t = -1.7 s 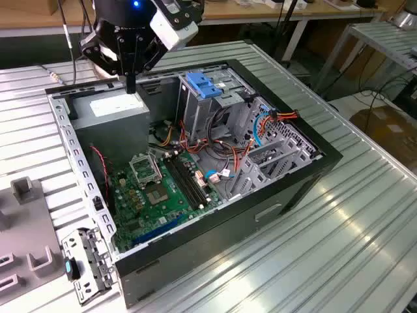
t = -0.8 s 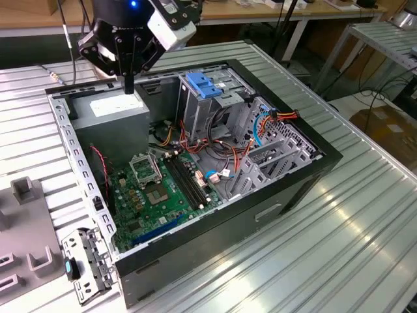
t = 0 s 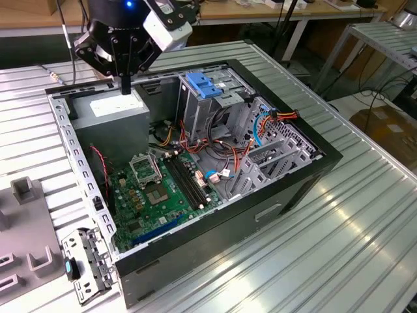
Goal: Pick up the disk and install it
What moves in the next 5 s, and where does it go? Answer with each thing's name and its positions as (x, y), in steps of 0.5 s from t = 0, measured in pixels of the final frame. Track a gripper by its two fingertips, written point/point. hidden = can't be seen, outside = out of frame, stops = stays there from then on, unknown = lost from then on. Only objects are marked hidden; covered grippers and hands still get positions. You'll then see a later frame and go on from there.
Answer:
gripper: (127, 94)/(127, 94) (126, 94)/(125, 94) (124, 95)/(123, 95) (122, 95)/(122, 95) (121, 96)/(120, 96) (119, 96)/(119, 96) (117, 97)/(116, 97) (115, 97)/(115, 97) (114, 97)/(114, 98) stops

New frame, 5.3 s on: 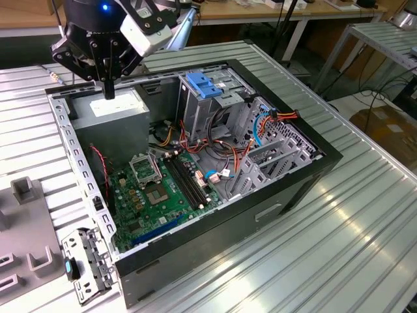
gripper: (111, 98)/(111, 98) (110, 99)/(110, 99) (109, 99)/(109, 99) (108, 100)/(108, 100) (107, 100)/(107, 100) (107, 101)/(106, 101) (105, 101)/(105, 101) (105, 101)/(104, 101) (103, 102)/(103, 102) (102, 102)/(101, 103) (99, 103)/(99, 103)

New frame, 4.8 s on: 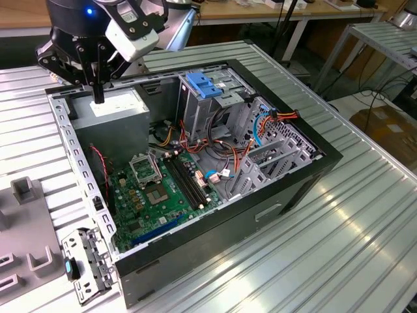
gripper: (100, 103)/(100, 103) (99, 103)/(98, 104) (97, 104)/(97, 104) (95, 105)/(94, 105) (93, 105)/(92, 105) (90, 106)/(90, 106) (88, 107)/(88, 107) (86, 107)/(86, 107) (83, 108)/(82, 108) (80, 109)/(80, 109) (77, 110)/(76, 110)

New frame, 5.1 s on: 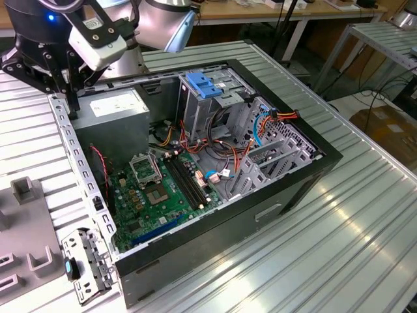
gripper: (76, 110)/(76, 110) (74, 111)/(74, 111) (68, 112)/(67, 113) (60, 113)/(60, 113) (55, 114)/(54, 114) (50, 115)/(49, 115) (45, 116)/(44, 116) (40, 117)/(39, 117) (33, 119)/(33, 119) (28, 120)/(28, 120) (23, 121)/(23, 121)

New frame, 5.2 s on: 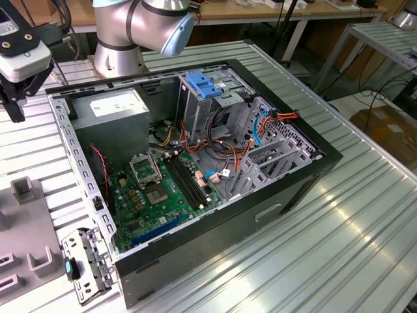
gripper: (21, 122)/(21, 122) (16, 123)/(16, 123) (10, 125)/(9, 125) (5, 126)/(4, 126) outside outside outside outside outside outside outside

